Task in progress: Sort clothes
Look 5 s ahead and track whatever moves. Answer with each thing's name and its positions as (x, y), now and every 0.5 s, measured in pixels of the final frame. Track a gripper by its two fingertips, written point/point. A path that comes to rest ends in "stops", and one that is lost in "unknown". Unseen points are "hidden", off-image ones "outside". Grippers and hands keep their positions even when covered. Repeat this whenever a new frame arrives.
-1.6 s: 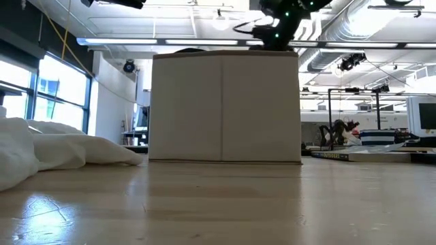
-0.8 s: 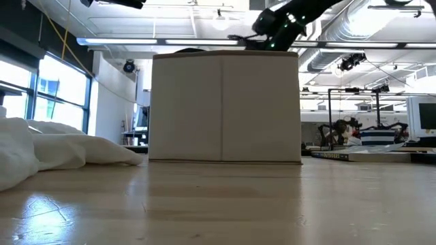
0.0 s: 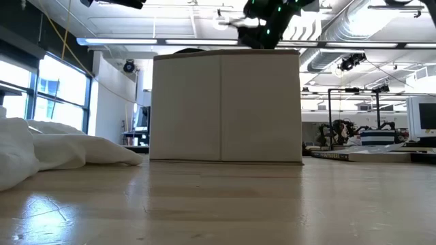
cardboard box: (226, 108) (225, 107) (224, 106) (223, 102) (227, 105) (232, 108) (233, 108) (235, 108) (236, 108) (247, 109) (254, 110)
robot's left gripper: (143, 6)/(146, 0) (143, 6)/(146, 0) (143, 6)/(146, 0) (143, 6)/(146, 1) (143, 6)/(146, 1) (141, 9)/(144, 5) (143, 15)/(147, 12) (147, 28)/(151, 26) (149, 31)/(153, 29) stops
robot's right gripper: (245, 77)/(246, 78) (246, 78)/(248, 78) (224, 85)/(225, 86) (211, 65)/(212, 66) (214, 108)/(214, 108) (230, 75)/(231, 75) (242, 94)/(244, 94) (242, 112)/(243, 111) (222, 54)/(222, 56) (229, 139)/(229, 139) (222, 62)/(223, 62)

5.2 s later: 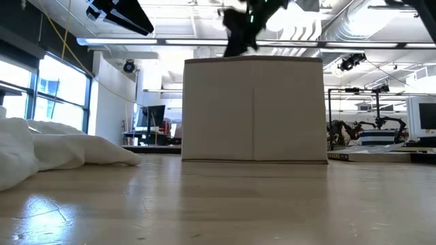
cardboard box: (254, 110) (262, 110) (263, 110) (263, 110) (265, 110) stops
large white cloth: (72, 145) (72, 145) (72, 145) (72, 145) (72, 145) (72, 145) (72, 145) (72, 145) (89, 133) (125, 106) (190, 18)
small white cloth: (90, 151) (90, 151) (90, 151) (90, 151) (90, 151) (90, 151) (90, 151) (90, 151) (98, 150) (114, 147) (214, 156)
white plastic bag: (15, 151) (15, 151) (15, 151) (15, 151) (15, 151) (15, 151) (15, 151) (15, 151) (17, 146) (23, 136) (35, 149)
robot's left gripper: (149, 33)/(153, 31) (148, 33)/(152, 31) (144, 38)/(148, 36) (143, 39)/(147, 37) (143, 39)/(147, 37) (143, 39)/(147, 37) (142, 40)/(146, 38) (130, 54)/(129, 50) (90, 156)/(84, 160) (144, 73)/(144, 73) outside
robot's right gripper: (222, 63)/(223, 64) (239, 134)/(240, 134) (249, 68)/(249, 68) (289, 118)/(289, 118) (277, 93)/(277, 93) (278, 104)/(278, 104) (277, 111)/(277, 111) (265, 28)/(265, 28) (275, 36)/(275, 36) (270, 39)/(270, 39) (269, 39)/(269, 39)

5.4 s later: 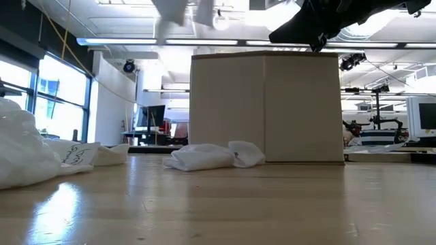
cardboard box: (266, 108) (266, 108) (266, 108) (266, 108) (261, 108) (248, 107) (234, 107) (256, 110) (260, 111) stops
large white cloth: (181, 8) (254, 37) hidden hidden hidden hidden hidden hidden hidden hidden hidden
small white cloth: (214, 156) (214, 156) (214, 156) (214, 156) (215, 156) (216, 156) (218, 156) (218, 156) (218, 156) (211, 121) (201, 78)
robot's left gripper: outside (242, 24)/(242, 24) (239, 71)/(240, 71) (242, 39)/(247, 36) (253, 121)/(256, 121) (237, 39)/(239, 36) (180, 23)/(182, 22) (153, 34)/(155, 35) (148, 38)/(150, 39) (148, 36)/(151, 37) (127, 33)/(129, 34)
robot's right gripper: (270, 40)/(270, 40) (271, 43)/(271, 43) (271, 43)/(271, 43) (271, 43)/(271, 43) (271, 43)/(271, 43) (268, 45)/(268, 45) (225, 72)/(224, 72) (264, 112)/(263, 106) (252, 58)/(250, 58) (219, 157)/(217, 152) (209, 122)/(209, 122)

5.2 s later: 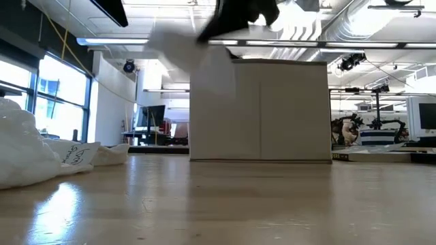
small white cloth: hidden hidden hidden hidden hidden hidden hidden hidden hidden (132, 94) (161, 24)
robot's left gripper: (124, 25)/(127, 26) (125, 19)/(128, 19) (126, 18)/(129, 19) (132, 14)/(135, 15) (127, 19)/(130, 19) (83, 73)/(87, 75) (58, 116)/(61, 120) (52, 144)/(54, 148) (58, 149)/(58, 149) (135, 57)/(135, 57) outside
robot's right gripper: (199, 41)/(199, 41) (219, 28)/(220, 28) (224, 48)/(229, 50) (226, 118)/(230, 120) (223, 72)/(227, 74) (252, 54)/(254, 56) (250, 47)/(252, 50) (250, 47)/(252, 51) (251, 49)/(253, 53) (234, 40)/(236, 45) outside/(191, 4)

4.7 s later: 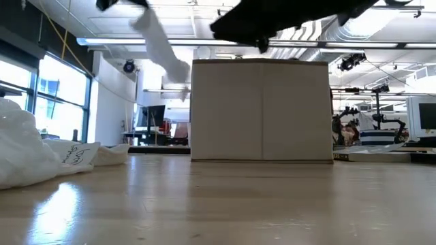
small white cloth: (162, 49) (159, 7) (207, 12) hidden hidden hidden hidden hidden hidden hidden hidden
robot's left gripper: (150, 9)/(150, 9) outside outside outside outside outside outside outside outside (143, 11)/(144, 8) (142, 10)/(143, 7)
robot's right gripper: (211, 29)/(214, 35) outside outside outside (255, 81)/(259, 80) (279, 80)/(284, 78) (272, 85)/(276, 85) (281, 113)/(283, 113) (265, 75)/(267, 75) (271, 128)/(273, 127) (263, 79)/(266, 78)

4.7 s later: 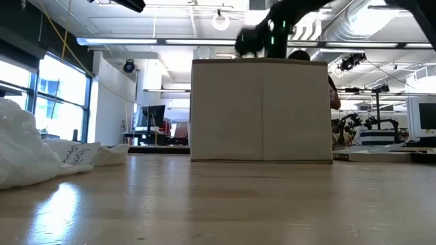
robot's left gripper: (143, 11)/(144, 8) (142, 10)/(143, 7) (143, 10)/(144, 7) (141, 8)/(142, 5) (138, 3)/(139, 0) (138, 3)/outside (138, 3)/outside (138, 3)/(139, 0) (132, 8)/(133, 5) (10, 106)/(7, 103) outside
robot's right gripper: (270, 109)/(272, 107) (262, 90)/(264, 89) (270, 120)/(272, 119) (248, 78)/(250, 78) (252, 121)/(253, 121) (246, 75)/(246, 75) (265, 138)/(266, 138) (254, 93)/(255, 93) (263, 28)/(263, 37) (300, 3)/(287, 18) (296, 10)/(285, 21)

